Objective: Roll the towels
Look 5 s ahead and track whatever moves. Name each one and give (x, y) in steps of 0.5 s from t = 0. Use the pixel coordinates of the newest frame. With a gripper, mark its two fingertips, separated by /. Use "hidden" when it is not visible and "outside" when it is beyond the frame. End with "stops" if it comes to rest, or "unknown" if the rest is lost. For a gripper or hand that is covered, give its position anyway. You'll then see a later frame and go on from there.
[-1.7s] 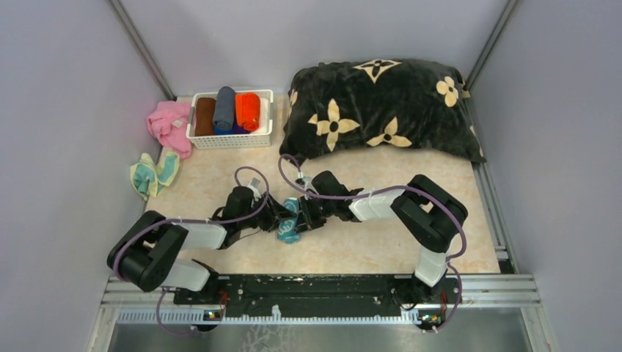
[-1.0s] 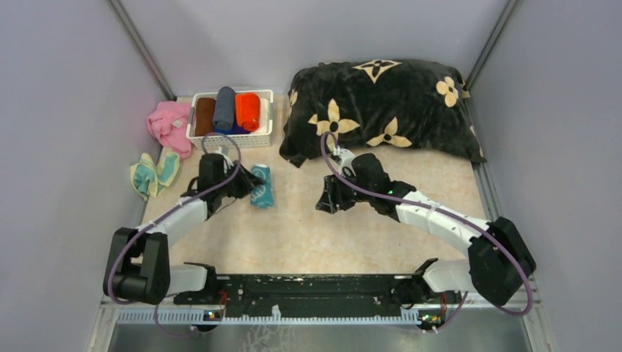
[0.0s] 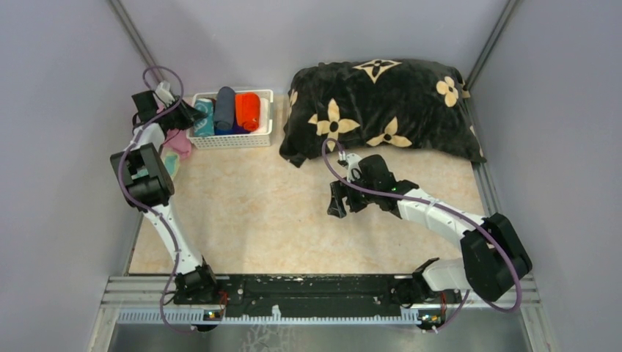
teal patterned rolled towel: (203, 118) (207, 113) (210, 109) (211, 106) stops
yellow and green towel: (154, 174) (154, 174) (154, 174) (154, 174) (154, 174) (154, 174) (156, 174) (165, 176) (255, 186) (303, 188) (293, 184)
robot's left gripper: (204, 117)/(207, 115) (206, 112)/(210, 109) (210, 107)/(214, 104) (212, 103)/(221, 99) (202, 99)/(215, 94) (174, 111)/(192, 103) (156, 164)/(170, 151) (183, 168)/(183, 168) (288, 192)/(293, 189) (309, 173)/(324, 169) (269, 170)/(280, 164)
robot's right gripper: (329, 211)/(346, 202) (329, 212)/(346, 204) (328, 212)/(345, 204) (328, 213)/(345, 205) (327, 212)/(343, 203) (327, 208)/(344, 198) (330, 211)/(347, 200) (332, 210)/(348, 199) (335, 203)/(353, 192) (340, 200)/(360, 190) (334, 199)/(354, 191)

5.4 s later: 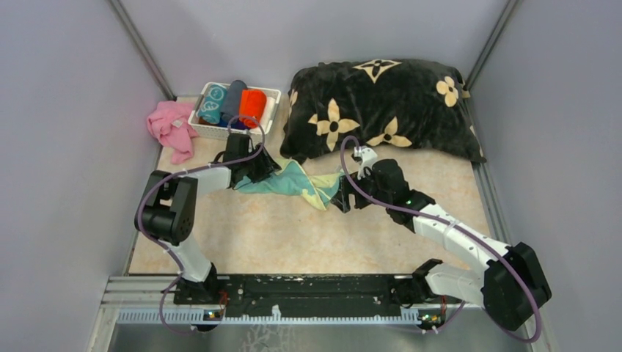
yellow and green towel: (293, 184) (293, 182) (294, 184) (288, 199) (289, 200) (303, 194) (311, 197) (318, 199) (320, 199) (324, 171) (328, 169)
robot's left gripper: (270, 174)/(280, 168) (279, 167)/(287, 162) (283, 168)/(289, 164) (272, 203)/(280, 197) (267, 181)/(278, 175) (262, 188)/(271, 181) (253, 205)/(262, 198) (248, 195)/(259, 188) (261, 195)/(268, 191) (265, 147)/(265, 147) (257, 184)/(266, 186)
robot's right gripper: (332, 199)/(351, 190) (330, 201)/(349, 192) (330, 202)/(348, 194) (338, 205)/(356, 202) (337, 199)/(347, 200) (360, 178)/(361, 178) (376, 161)/(377, 161) (374, 167)/(374, 167) (371, 168)/(371, 168) (374, 153)/(374, 153) (377, 146)/(378, 146)

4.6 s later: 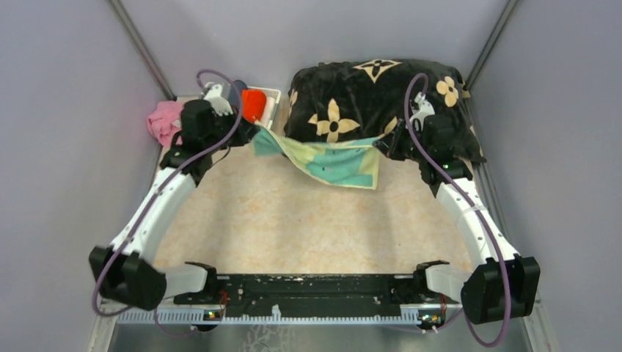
yellow and green towel: (326, 160) (328, 171) (331, 183) (332, 192) (327, 195) (321, 202) (317, 207) (317, 208) (318, 209) stops
robot's left gripper: (259, 128)/(259, 128) (252, 196)/(266, 197) (266, 192)/(279, 187) (284, 189)/(296, 185) (266, 198)/(278, 192) (250, 203)/(266, 194) (245, 205)/(262, 196) (285, 211)/(302, 210) (300, 230)/(315, 234) (292, 218)/(309, 224) (248, 175)/(267, 178)
robot's right gripper: (376, 143)/(377, 143) (376, 149)/(378, 149) (376, 156)/(381, 158) (383, 160)/(399, 166) (378, 174)/(392, 181) (375, 198)/(388, 208) (382, 214)/(397, 225) (357, 180)/(372, 184) (360, 183)/(375, 187) (367, 175)/(384, 176) (375, 167)/(387, 158)

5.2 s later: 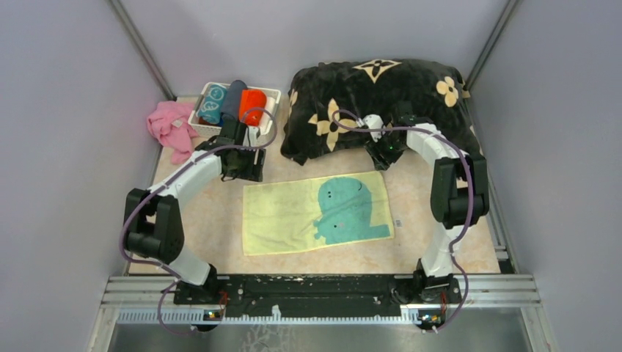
yellow and green towel: (317, 213) (317, 213) (317, 213) (320, 209) (321, 208) (321, 208) (319, 188) (317, 184) (317, 191) (318, 196) (318, 198)
robot's left gripper: (242, 176)/(260, 179) (235, 178)/(252, 180) (235, 179)/(248, 181) (239, 181)/(248, 183) (246, 184)/(252, 185) (250, 186)/(250, 186) (247, 160)/(247, 160) (242, 152)/(242, 152) (238, 174)/(238, 174) (240, 186)/(240, 186) (241, 191)/(241, 191)
robot's right gripper: (377, 169)/(385, 160) (376, 174)/(379, 170) (378, 174)/(378, 174) (381, 163)/(382, 163) (383, 163)/(383, 163) (383, 163)/(383, 163) (386, 149)/(386, 149) (390, 153)/(390, 153) (391, 169)/(392, 169) (393, 187)/(393, 187) (394, 193)/(395, 193)

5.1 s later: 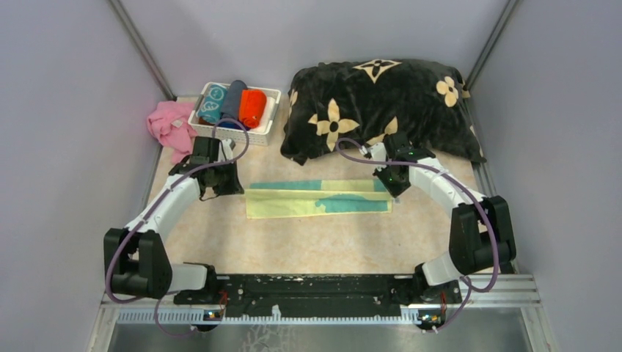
yellow and green towel: (318, 198) (318, 198) (317, 198) (317, 198) (318, 197) (319, 196) (319, 196) (324, 196) (334, 195) (316, 196) (309, 197)
robot's left gripper: (241, 191)/(241, 191) (241, 202)/(245, 200) (233, 193)/(248, 188) (249, 196)/(262, 189) (256, 201)/(266, 195) (257, 202)/(268, 195) (245, 196)/(259, 189) (243, 202)/(258, 195) (256, 201)/(268, 195) (271, 204)/(279, 199) (275, 206)/(278, 205)
robot's right gripper: (394, 194)/(395, 193) (390, 204)/(395, 200) (383, 193)/(398, 180) (372, 188)/(388, 186) (376, 183)/(386, 185) (384, 174)/(395, 175) (384, 190)/(393, 191) (391, 193)/(392, 193) (401, 182)/(401, 182) (327, 183)/(327, 183) (290, 189)/(291, 189)

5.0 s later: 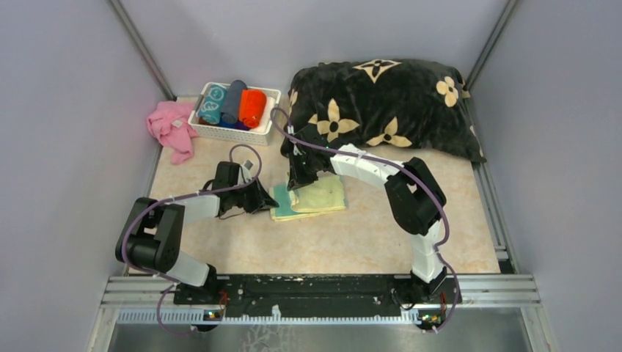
yellow and green towel: (309, 197) (309, 198) (309, 198) (307, 198) (306, 199) (303, 200) (302, 202) (304, 214) (305, 214) (306, 209) (306, 208)
robot's left gripper: (275, 207)/(278, 205) (275, 207)/(279, 205) (257, 208)/(269, 202) (286, 198)/(297, 196) (275, 207)/(281, 203) (276, 190)/(284, 185) (273, 195)/(280, 190) (278, 182)/(291, 178) (265, 217)/(278, 210) (288, 194)/(300, 187) (276, 177)/(290, 172)
robot's right gripper: (289, 189)/(290, 189) (281, 198)/(282, 197) (280, 189)/(292, 187) (319, 190)/(329, 191) (328, 200)/(336, 203) (318, 174)/(325, 176) (321, 184)/(329, 187) (322, 234)/(333, 231) (330, 210)/(342, 206) (320, 232)/(331, 228) (312, 229)/(323, 224)

